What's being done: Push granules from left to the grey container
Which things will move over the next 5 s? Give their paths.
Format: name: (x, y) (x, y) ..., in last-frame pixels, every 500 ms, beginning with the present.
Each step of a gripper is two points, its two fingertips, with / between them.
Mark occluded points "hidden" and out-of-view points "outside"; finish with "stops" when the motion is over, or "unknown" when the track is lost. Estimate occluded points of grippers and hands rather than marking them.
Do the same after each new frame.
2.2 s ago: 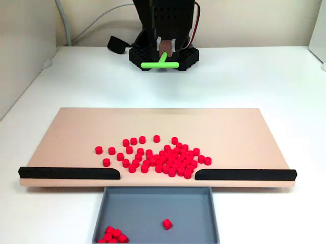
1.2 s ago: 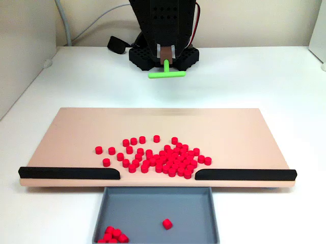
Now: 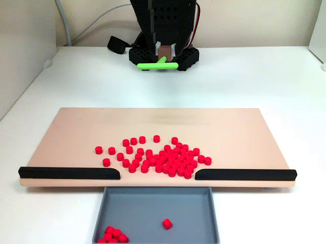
green T-shaped pusher with brown handle: (161, 59) (158, 79) (179, 82) (201, 85) (219, 99) (233, 115) (239, 127) (240, 135) (240, 144) (236, 149) (231, 152)
gripper: (157, 54)/(173, 55) (165, 66)/(181, 71) (190, 67)/(205, 75) (216, 68)/(228, 80) (236, 83)/(249, 95) (253, 99)/(264, 112) (261, 112)/(270, 126) (262, 120)/(271, 136) (264, 129)/(272, 145) (261, 135)/(267, 151) (255, 138)/(261, 155)

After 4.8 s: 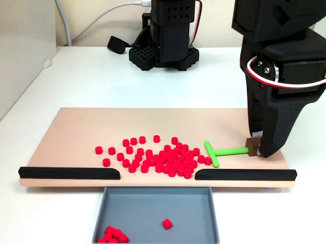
green T-shaped pusher with brown handle: (232, 151) (229, 153) (222, 154) (217, 155) (215, 155) (214, 156) (212, 157) (207, 158) (203, 159) (200, 160) (199, 160)
red granules: (161, 158) (161, 158) (160, 158) (158, 159) (157, 160) (157, 160) (156, 160) (154, 161) (153, 162) stops
gripper: (256, 137)/(262, 154) (254, 139)/(260, 156) (247, 140)/(253, 158) (241, 141)/(247, 158) (239, 141)/(245, 158) (238, 141)/(245, 159) (235, 142)/(242, 159) (231, 143)/(238, 160) (227, 144)/(234, 161) (224, 144)/(231, 161) (222, 144)/(229, 162)

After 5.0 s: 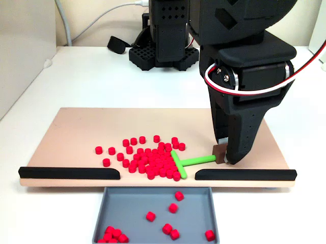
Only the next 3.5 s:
green T-shaped pusher with brown handle: (199, 160) (220, 138) (224, 78) (173, 55) (171, 63) (179, 65) (164, 64) (162, 65)
gripper: (222, 144)/(229, 162) (241, 120)/(252, 136) (233, 62)/(249, 70) (172, 43)/(190, 45) (164, 53)/(181, 54) (169, 56)/(185, 56) (156, 55)/(173, 56) (155, 56)/(172, 57)

